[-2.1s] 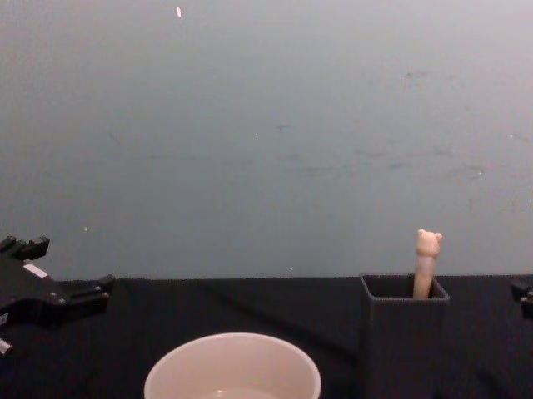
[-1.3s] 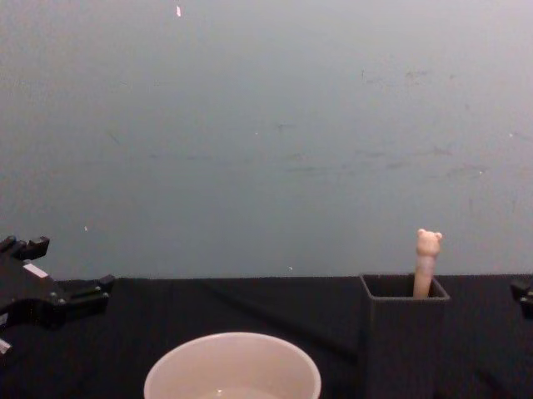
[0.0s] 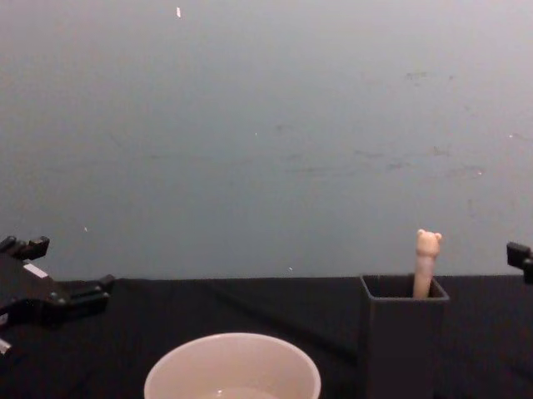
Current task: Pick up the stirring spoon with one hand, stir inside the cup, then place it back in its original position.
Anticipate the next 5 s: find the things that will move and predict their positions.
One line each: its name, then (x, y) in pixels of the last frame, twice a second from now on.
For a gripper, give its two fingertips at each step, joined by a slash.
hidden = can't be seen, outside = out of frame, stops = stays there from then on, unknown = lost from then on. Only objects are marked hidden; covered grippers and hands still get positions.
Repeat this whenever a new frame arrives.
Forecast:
spoon with beige bear handle: (417, 321) (417, 321) (417, 321) (417, 321) (417, 321) (417, 321) (418, 321) (423, 319) (425, 316) (421, 305) (425, 243)
robot's right gripper: (514, 252)/outside (482, 273)/outside (428, 269)/(478, 240) (403, 263)/(453, 239) (399, 260)/(449, 238) (399, 260)/(449, 238) (405, 256)/(441, 241) (419, 251)/(432, 245) (420, 251)/(432, 246) (418, 233)/(429, 229) (429, 172)/(441, 171)

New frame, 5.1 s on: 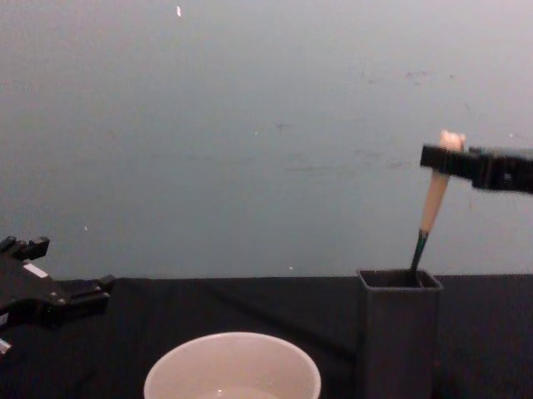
spoon with beige bear handle: (426, 230) (384, 195) (343, 160) (293, 230) (258, 277) (234, 308) (210, 340) (223, 336) (261, 329) (255, 341) (218, 358)
robot's right gripper: (430, 152)/(442, 150) (419, 77)/(431, 78) (353, 81)/(365, 83) (285, 146)/(298, 145) (255, 225)/(267, 219) (225, 279)/(238, 270) (179, 292)/(193, 283) (192, 261)/(205, 254) (242, 255)/(254, 247) (251, 286)/(263, 276) (196, 301)/(209, 291)

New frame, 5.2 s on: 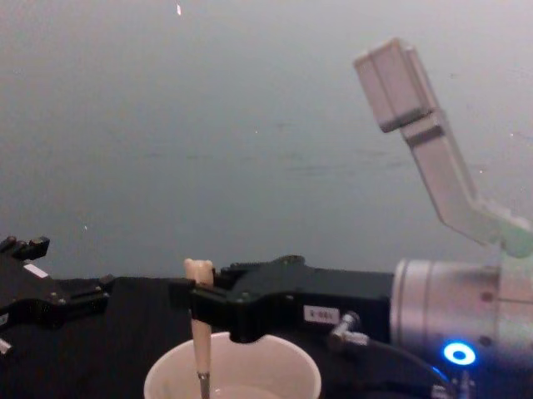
spoon with beige bear handle: (203, 365) (235, 336) (269, 323) (251, 354) (216, 356) (224, 336) (261, 316) (234, 343) (198, 347) (214, 322) (252, 325)
robot's right gripper: (180, 289)/(193, 281) (204, 261)/(218, 254) (255, 248)/(267, 241) (248, 280)/(260, 272) (194, 285)/(208, 276) (199, 259)/(213, 253) (248, 245)/(260, 239) (234, 271)/(247, 263) (184, 268)/(198, 261) (193, 251)/(206, 245) (233, 253)/(246, 247)

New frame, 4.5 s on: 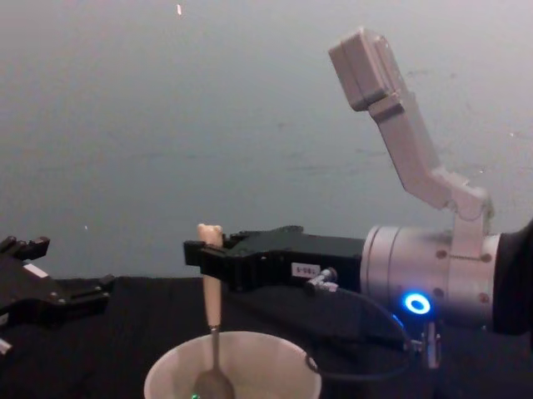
spoon with beige bear handle: (214, 322) (252, 325) (245, 340) (243, 328) (257, 296) (284, 243) (326, 187) (384, 159) (427, 172) (429, 216) (421, 258)
robot's right gripper: (193, 251)/(206, 245) (233, 253)/(246, 247) (230, 266)/(243, 260) (228, 247)/(241, 242) (243, 222)/(256, 219) (279, 164)/(293, 164) (327, 112)/(340, 114) (387, 79)/(400, 82) (439, 90)/(451, 93) (434, 137)/(447, 139) (421, 188)/(433, 189)

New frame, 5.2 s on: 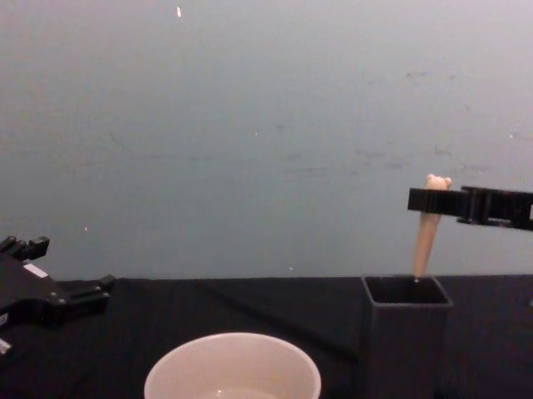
spoon with beige bear handle: (418, 274) (411, 298) (411, 308) (417, 313) (418, 313) (418, 316) (417, 320) stops
robot's right gripper: (418, 199)/(431, 199) (414, 226)/(426, 226) (414, 237)/(426, 237) (422, 243)/(435, 243) (423, 244)/(435, 244) (418, 243)/(438, 243) (404, 243)/(448, 243) (409, 210)/(466, 213) (470, 184)/outside (472, 303)/outside (472, 313)/outside

